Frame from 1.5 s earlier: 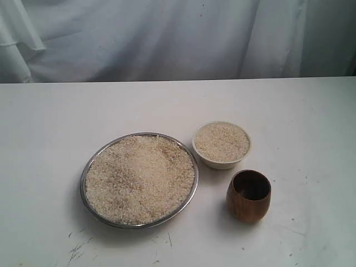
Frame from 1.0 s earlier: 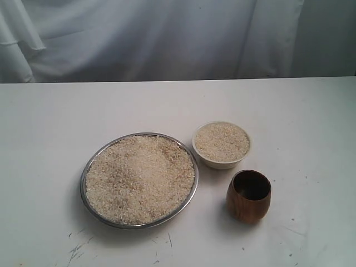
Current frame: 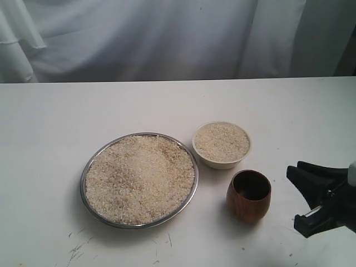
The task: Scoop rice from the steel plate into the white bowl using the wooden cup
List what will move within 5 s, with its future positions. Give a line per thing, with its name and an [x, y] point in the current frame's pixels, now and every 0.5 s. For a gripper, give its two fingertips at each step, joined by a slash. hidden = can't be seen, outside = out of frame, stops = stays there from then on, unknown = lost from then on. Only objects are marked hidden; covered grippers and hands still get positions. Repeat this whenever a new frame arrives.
brown wooden cup: [249, 196] [249, 196] [249, 196] [249, 196] [249, 196] [248, 195] [243, 161] [219, 70] [257, 66] hidden [165, 121]
robot's right gripper: [293, 168]/[303, 164] [270, 197]/[315, 168] [256, 214]/[293, 181] [231, 209]/[260, 176] [231, 208]/[258, 177] [234, 205]/[254, 182] [234, 169]/[257, 147] [195, 83]/[226, 57] [250, 79]/[277, 45] [197, 127]/[196, 90] [170, 135]/[152, 102]

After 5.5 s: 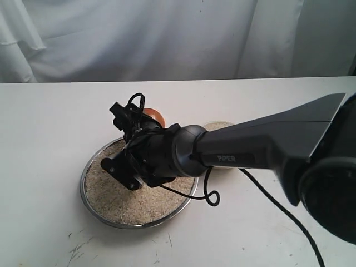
brown wooden cup: [149, 130] hidden hidden hidden [148, 170] [148, 171] [144, 174] [136, 148] [165, 115] [209, 95] [238, 97]
steel plate of rice: [140, 180] [140, 180] [136, 186] [135, 188] stops
robot's right gripper: [158, 138]/[132, 116] [160, 160]/[130, 143] [156, 178]/[127, 158] [153, 187]/[127, 163] [150, 192]/[128, 164] [150, 195]/[133, 164] [146, 199]/[136, 166] [129, 171]/[129, 138] [151, 135]/[151, 103] [207, 119]/[205, 89] [239, 121]/[231, 90]

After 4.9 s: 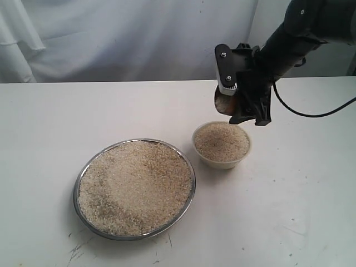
brown wooden cup: [237, 97] [240, 98] [240, 100] [239, 102] [237, 104] [234, 102] [231, 101] [213, 106] [179, 120] [156, 132] [134, 143]
robot's right gripper: [234, 121]/[227, 90] [241, 122]/[229, 91] [246, 121]/[229, 92] [242, 120]/[222, 92] [247, 120]/[223, 95] [254, 115]/[228, 92] [245, 108]/[215, 89] [232, 122]/[208, 96] [158, 133]/[135, 107] [130, 140]/[97, 124] [136, 153]/[103, 142]

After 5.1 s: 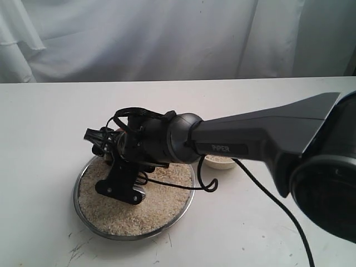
brown wooden cup: [129, 146] hidden [142, 167] [142, 169] [156, 151] [169, 133] [185, 118] [212, 115] [238, 111] [247, 109] [242, 109]
robot's right gripper: [140, 157]/[108, 145] [142, 177]/[111, 160] [142, 185]/[119, 159] [138, 190]/[124, 159] [132, 184]/[123, 150] [138, 161]/[132, 127] [193, 133]/[187, 102] [232, 121]/[221, 90] [242, 128]/[229, 99] [243, 128]/[226, 100] [241, 126]/[221, 99]

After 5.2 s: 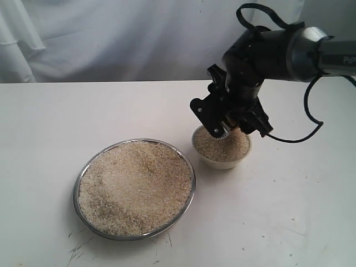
brown wooden cup: [240, 109] [239, 108] [237, 106] [238, 104] [236, 101] [230, 104] [215, 107] [177, 100] [167, 104] [218, 125] [219, 91]
robot's right gripper: [245, 126]/[224, 100] [247, 124]/[224, 99] [245, 124]/[220, 100] [249, 118]/[223, 96] [248, 114]/[220, 94] [243, 112]/[215, 92] [224, 130]/[214, 98] [138, 102]/[150, 73] [153, 126]/[155, 95] [207, 156]/[201, 122] [189, 80]/[202, 55]

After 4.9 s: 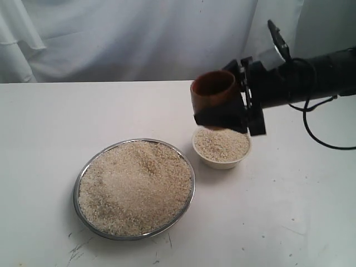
brown wooden cup: [217, 100] [227, 57] [237, 15] [277, 0] [278, 18] [281, 56] [255, 104] [245, 154] [238, 170] [231, 177] [228, 181]
robot's right gripper: [195, 110]/[200, 82] [208, 27]/[233, 8] [218, 22]/[244, 7] outside [253, 22]/[286, 19] [257, 55]/[296, 44] [223, 106]/[253, 82] [220, 164]/[239, 135] [214, 190]/[225, 157] [212, 191]/[220, 158] [211, 208]/[213, 172]

